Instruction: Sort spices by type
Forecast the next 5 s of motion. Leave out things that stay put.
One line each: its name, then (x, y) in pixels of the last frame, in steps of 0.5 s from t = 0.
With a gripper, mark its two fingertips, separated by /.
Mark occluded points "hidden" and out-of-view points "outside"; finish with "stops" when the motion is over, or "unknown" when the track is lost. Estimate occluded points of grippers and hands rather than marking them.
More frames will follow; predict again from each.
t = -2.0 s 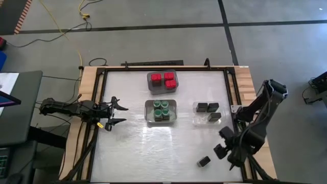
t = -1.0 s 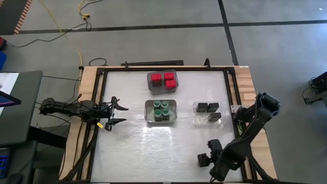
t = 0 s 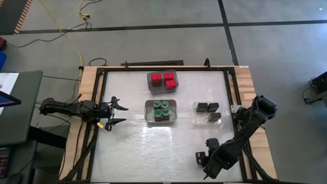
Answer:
robot's right gripper: (203, 158)/(215, 157) (203, 158)/(214, 156) (202, 161)/(213, 158) (205, 161)/(216, 157) (209, 162)/(221, 160) (210, 157)/(221, 152) (218, 172)/(218, 159) (219, 174)/(216, 161) (218, 172)/(214, 159) (215, 173)/(210, 162) (206, 164)/(208, 158)

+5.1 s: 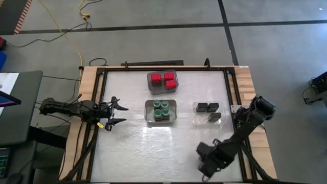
black spice container: (204, 164) hidden hidden hidden (190, 123) hidden hidden hidden hidden hidden (200, 145)
robot's right gripper: (204, 159)/(207, 155) (198, 153)/(202, 150) (181, 140)/(186, 139) (185, 125)/(190, 127) (190, 118)/(195, 120) (197, 132)/(203, 134) (196, 136)/(202, 137) (194, 136)/(201, 138) (195, 136)/(204, 137) (195, 136)/(204, 136) (196, 140)/(199, 131)

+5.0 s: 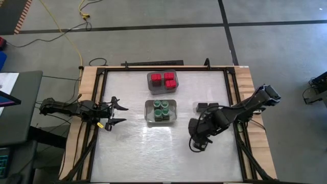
black spice container: (200, 145) (200, 145) (200, 145) (200, 145) hidden hidden (198, 118) (200, 113) stops
robot's right gripper: (196, 140)/(199, 131) (207, 138)/(200, 134) (202, 137)/(195, 134) (201, 139)/(193, 135) (203, 139)/(194, 137) (201, 139)/(196, 137) (201, 118)/(198, 114) (203, 113)/(202, 108) stops

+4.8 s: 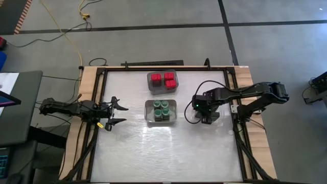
robot's right gripper: (202, 115)/(203, 110) (202, 116)/(202, 109) (202, 115)/(203, 109) (203, 114)/(204, 109) (201, 114)/(202, 109) (201, 114)/(202, 108) (200, 115)/(202, 108) (202, 115)/(203, 107) (192, 111)/(194, 103) (184, 111)/(185, 103) (185, 114)/(185, 106)

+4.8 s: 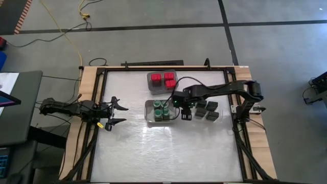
robot's right gripper: (183, 112)/(184, 104) (187, 117)/(187, 109) (192, 120)/(191, 112) (189, 121)/(188, 113) (192, 114)/(193, 105) (203, 109)/(205, 101) (204, 106)/(206, 98) (202, 113)/(203, 105) (203, 113)/(203, 105) (204, 112)/(203, 104) (207, 115)/(207, 108)

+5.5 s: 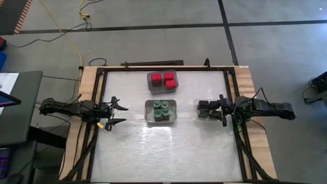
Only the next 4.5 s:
robot's left gripper: (128, 111)/(127, 120) (128, 111)/(127, 120) (128, 111)/(127, 120) (128, 111)/(127, 120) (128, 108)/(127, 116) (124, 95)/(127, 103) stops

